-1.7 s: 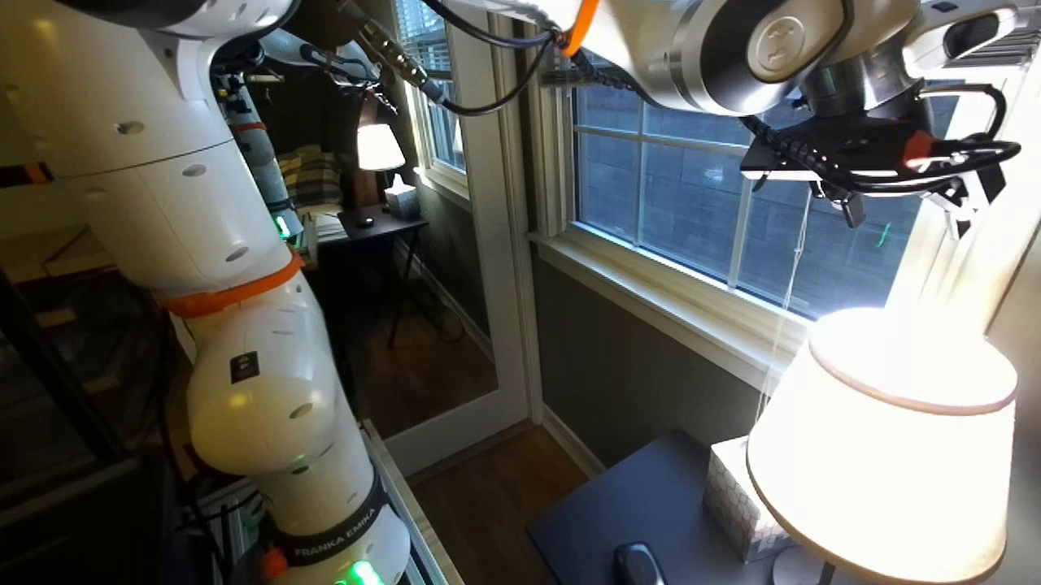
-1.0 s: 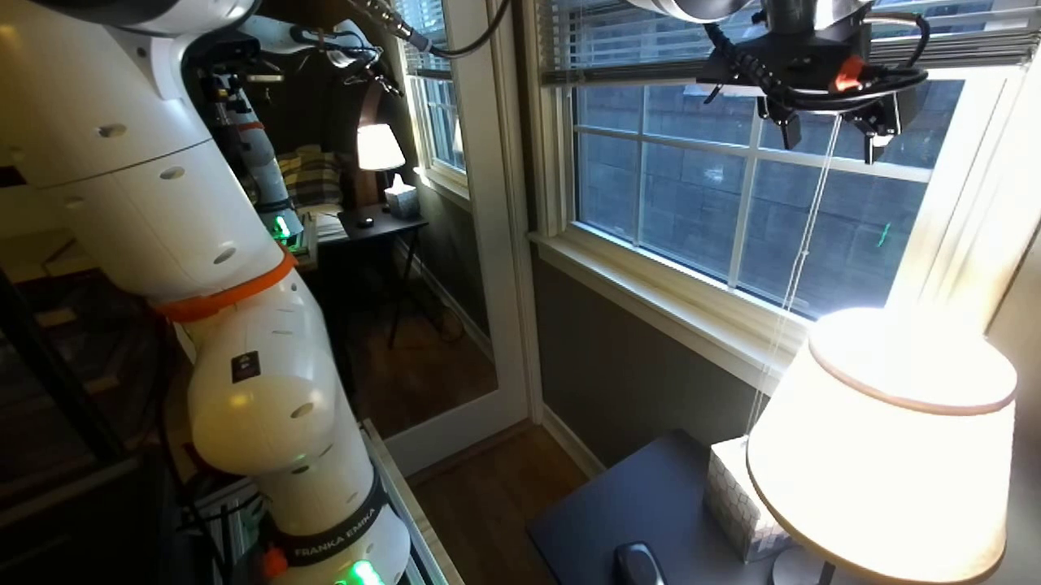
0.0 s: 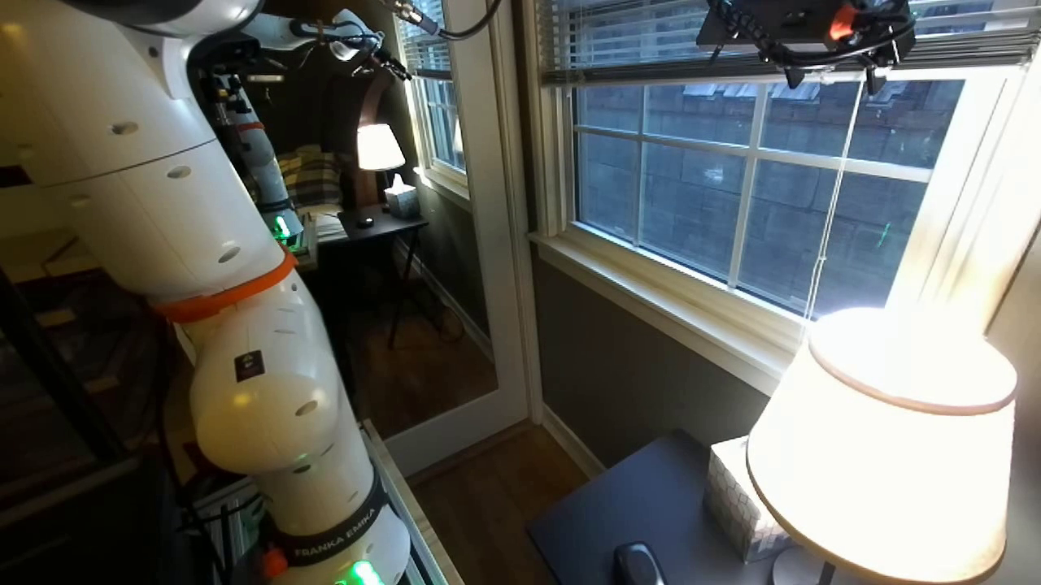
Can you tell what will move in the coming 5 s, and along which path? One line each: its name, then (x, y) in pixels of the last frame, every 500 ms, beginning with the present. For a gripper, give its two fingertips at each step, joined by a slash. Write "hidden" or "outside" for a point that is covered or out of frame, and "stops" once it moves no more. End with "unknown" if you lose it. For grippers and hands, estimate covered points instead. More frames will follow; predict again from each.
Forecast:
gripper: (879, 83)/(803, 81) outside outside outside outside outside outside outside outside outside outside

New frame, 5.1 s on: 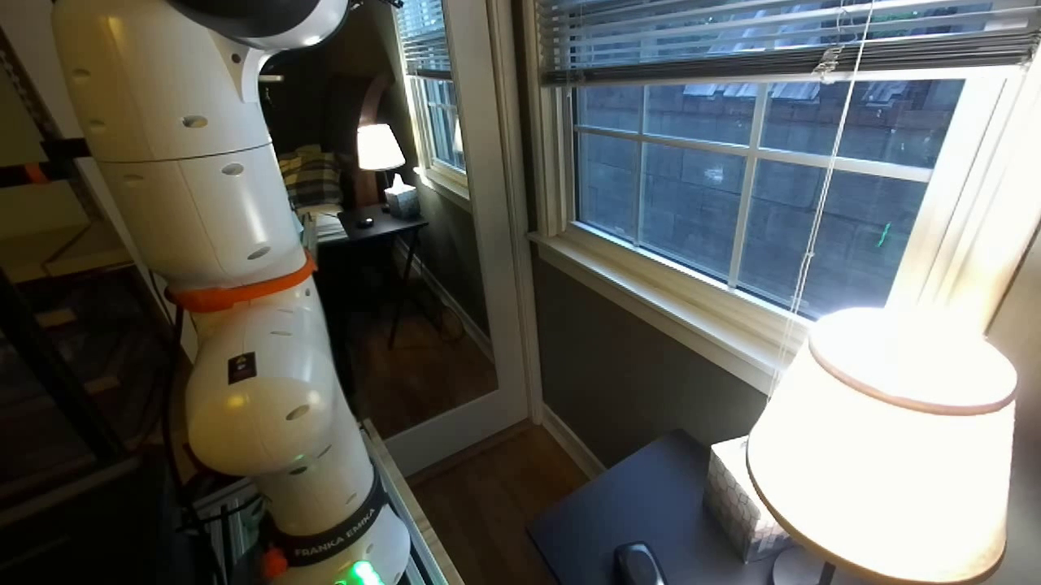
window blinds: (781, 37) (781, 37) (781, 37) (780, 36) (755, 28) (663, 15) (580, 8) (572, 6) (564, 5) hidden hidden
white blind pull cord: (820, 213) (820, 213) (823, 212) (838, 203) (882, 187) (951, 197) (997, 230) (1004, 268) (1011, 307) (1024, 386) (1025, 452)

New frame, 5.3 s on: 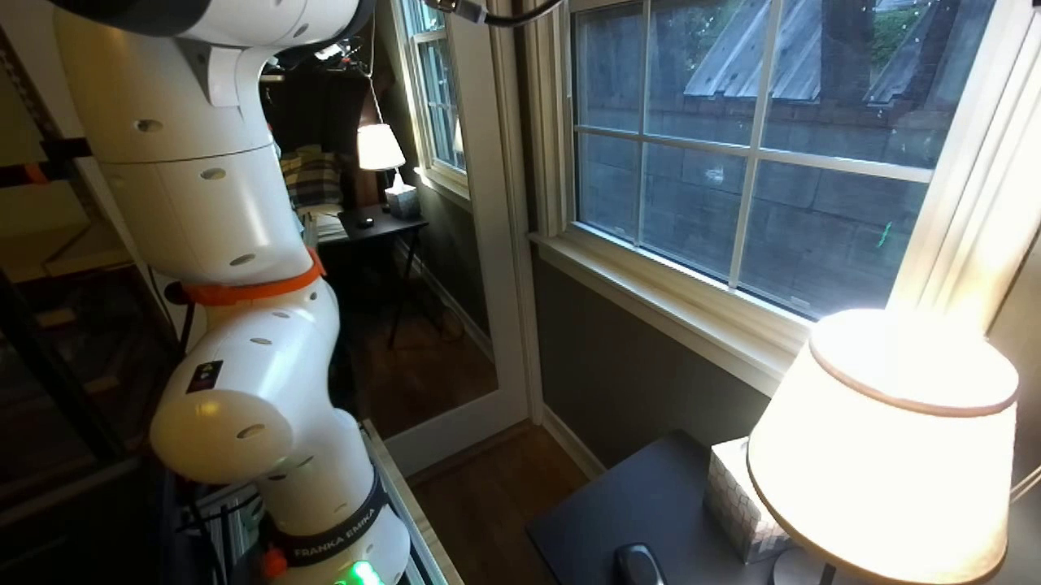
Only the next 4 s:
white blind pull cord: (1025, 484) (1024, 520) (1023, 538) (1024, 539) (1024, 532) (1025, 507) hidden hidden (815, 244)
gripper: outside outside outside outside outside outside outside outside/(1012, 160) (971, 109)/(835, 92)

